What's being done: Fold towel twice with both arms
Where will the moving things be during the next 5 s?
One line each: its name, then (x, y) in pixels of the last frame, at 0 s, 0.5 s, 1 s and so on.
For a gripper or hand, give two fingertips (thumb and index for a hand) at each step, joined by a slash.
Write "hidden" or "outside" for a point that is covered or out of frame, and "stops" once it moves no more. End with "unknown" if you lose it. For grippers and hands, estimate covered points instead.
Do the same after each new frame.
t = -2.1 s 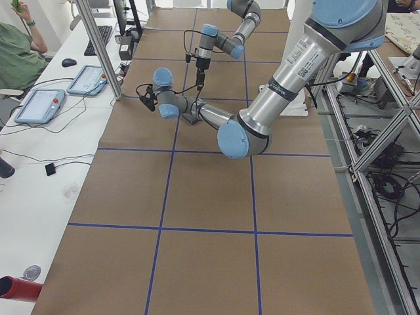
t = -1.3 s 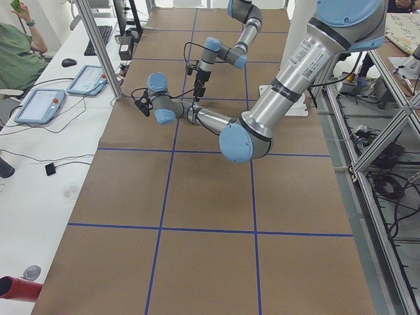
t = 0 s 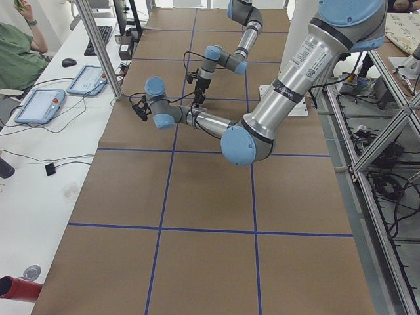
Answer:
robot's right gripper: (197, 106)/(195, 102) (197, 107)/(195, 102) (196, 106)/(195, 103) (195, 105)/(195, 105) (195, 104)/(195, 104) (196, 106)/(194, 103) (196, 106)/(194, 102) (195, 105)/(195, 104) (194, 104)/(194, 104) (191, 101)/(191, 101) (189, 100)/(189, 100)

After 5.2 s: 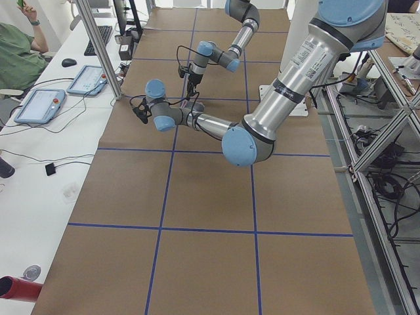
person's hand: (22, 9)/(24, 5) (22, 9)/(25, 5) (23, 9)/(26, 5) (24, 8)/(27, 4) (25, 9)/(28, 5) (26, 10)/(29, 6) (27, 11)/(29, 8) (27, 12)/(30, 8) (28, 12)/(31, 8) stops
robot's left gripper: (161, 120)/(150, 108) (161, 120)/(150, 108) (161, 121)/(151, 109) (154, 129)/(146, 114) (143, 148)/(138, 130) (136, 150)/(138, 133) (148, 161)/(154, 143) (157, 184)/(167, 166) (169, 211)/(177, 190) (180, 226)/(186, 204) (182, 228)/(188, 206)
robot's right gripper: (188, 99)/(188, 99) (184, 95)/(184, 95) (179, 88)/(178, 84) (175, 69)/(174, 63) (176, 47)/(174, 39) (184, 23)/(182, 14) (194, 13)/(193, 7) (194, 9)/(194, 3) (199, 7)/(199, 1) (205, 4)/outside (209, 2)/outside

